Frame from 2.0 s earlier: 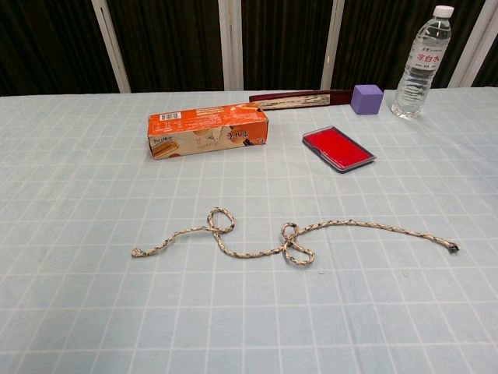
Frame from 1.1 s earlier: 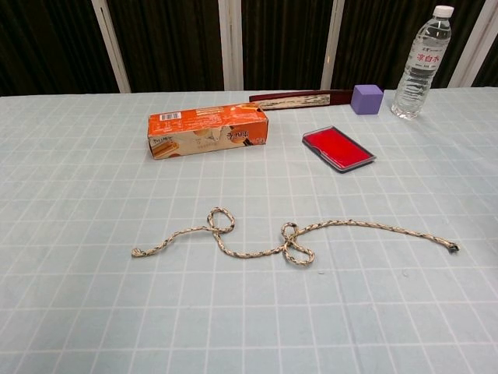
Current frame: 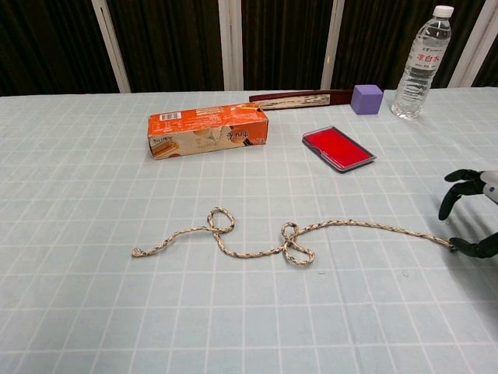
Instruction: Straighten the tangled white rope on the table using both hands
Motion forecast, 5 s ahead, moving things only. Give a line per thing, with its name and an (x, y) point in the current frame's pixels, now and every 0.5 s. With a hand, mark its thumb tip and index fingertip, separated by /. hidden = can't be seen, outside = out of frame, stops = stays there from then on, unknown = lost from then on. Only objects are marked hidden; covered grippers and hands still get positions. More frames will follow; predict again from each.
white braided rope: (288, 238) (288, 238) (288, 238) (288, 238) (293, 237) (308, 235) (310, 235) (314, 235) (316, 234) stops
left robot hand: outside outside outside outside outside outside (62, 243)/(95, 195) (145, 247)/(159, 217) (173, 259)/(182, 234) (181, 264)/(187, 245) (184, 264)/(188, 250)
right robot hand: (451, 241)/(441, 218) (435, 246)/(430, 228) (432, 247)/(430, 238) (432, 247)/(430, 241) (440, 237)/(439, 233) (466, 218)/(463, 214) (468, 215)/(466, 212) (473, 214)/(471, 210) (475, 212)/(473, 209) stops

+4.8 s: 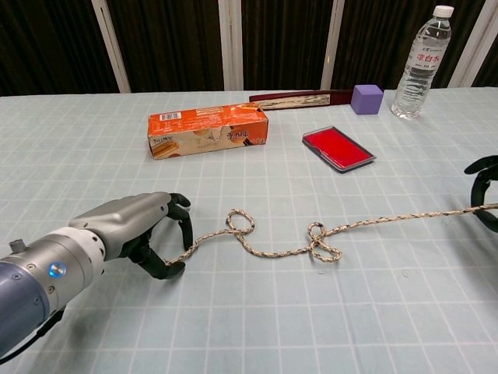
white braided rope: (318, 234) (320, 234) (321, 234) (319, 233) (314, 232) (298, 226) (260, 213) (245, 223) (238, 230) (233, 235) (233, 235)
left robot hand: (184, 265)/(188, 249) (184, 261)/(188, 252) (180, 253)/(185, 250) (167, 240)/(172, 242) (141, 222)/(145, 225) (82, 196)/(87, 199) (10, 176)/(16, 181) outside outside outside outside
right robot hand: (477, 211)/(475, 208) (479, 213)/(477, 210) (480, 215)/(478, 211) (481, 217)/(479, 213) (484, 220)/(482, 216) (491, 223)/(489, 219) (496, 224)/(496, 220) outside outside outside outside

